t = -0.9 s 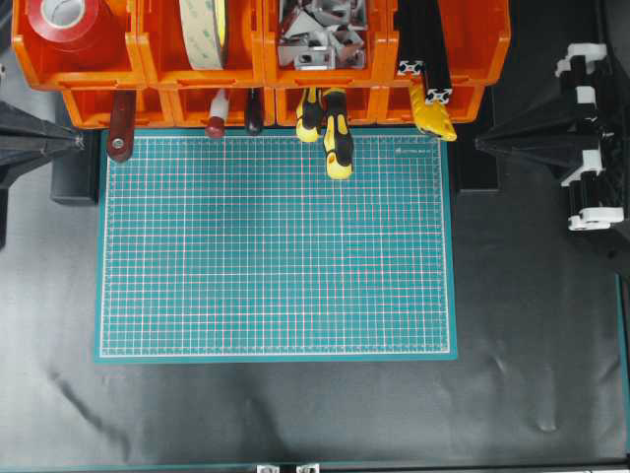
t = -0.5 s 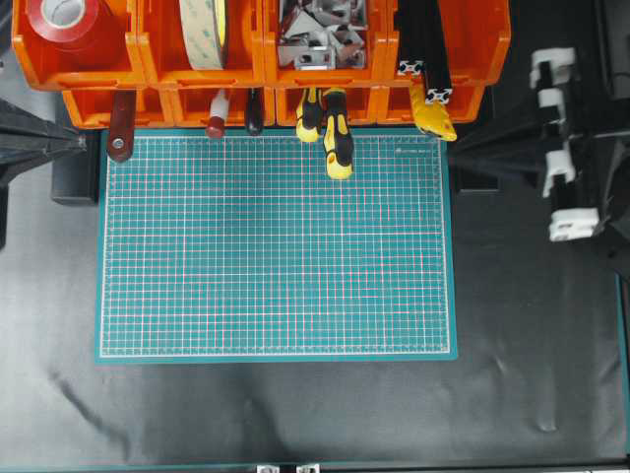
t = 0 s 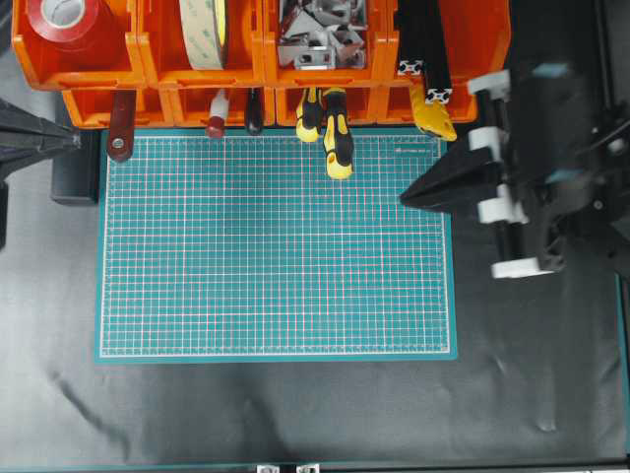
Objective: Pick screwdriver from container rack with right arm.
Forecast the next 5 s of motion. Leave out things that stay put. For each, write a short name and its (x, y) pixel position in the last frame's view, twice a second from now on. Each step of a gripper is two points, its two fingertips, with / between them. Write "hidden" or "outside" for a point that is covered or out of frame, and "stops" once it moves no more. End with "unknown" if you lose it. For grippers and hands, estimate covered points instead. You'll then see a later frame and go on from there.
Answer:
large yellow-black screwdriver: (335, 95) (335, 95) (335, 95) (335, 95) (335, 95) (335, 95) (335, 98) (350, 100) (367, 124) (388, 170) (400, 248)
small yellow-black screwdriver: (313, 83) (313, 83) (313, 83) (313, 83) (313, 83) (313, 83) (313, 83) (317, 91) (321, 96) (315, 91) (313, 91)
robot's left gripper: (77, 130)/(77, 140) (75, 143)/(74, 153) (81, 145)/(80, 154) (83, 153)/(82, 162) (87, 155)/(86, 164) (87, 155)/(86, 164) (86, 155)/(85, 164) (86, 160)/(85, 169) (86, 160)/(85, 169) (87, 160)/(85, 170) (80, 160)/(79, 169)
robot's right gripper: (402, 204)/(400, 190) (353, 197)/(352, 185) (362, 232)/(363, 222) (351, 257)/(345, 209) (335, 205)/(330, 157) (327, 198)/(322, 150) (325, 184)/(325, 156) (332, 171)/(335, 144) (355, 210)/(356, 181) (381, 256)/(384, 230) (411, 348)/(414, 329)

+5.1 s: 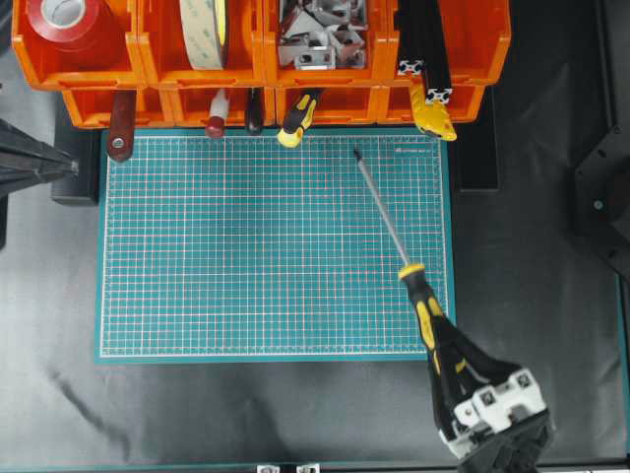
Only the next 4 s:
large yellow-black screwdriver: (402, 266) (340, 285) (290, 256) (281, 251) (286, 248) (291, 244) stops
robot's right gripper: (411, 361)/(414, 344) (360, 371)/(351, 349) (312, 330)/(301, 306) (309, 323)/(298, 298) (314, 339)/(295, 302) (314, 352)/(291, 306) (332, 347)/(324, 288) (387, 300)/(389, 230) (427, 267)/(436, 194)

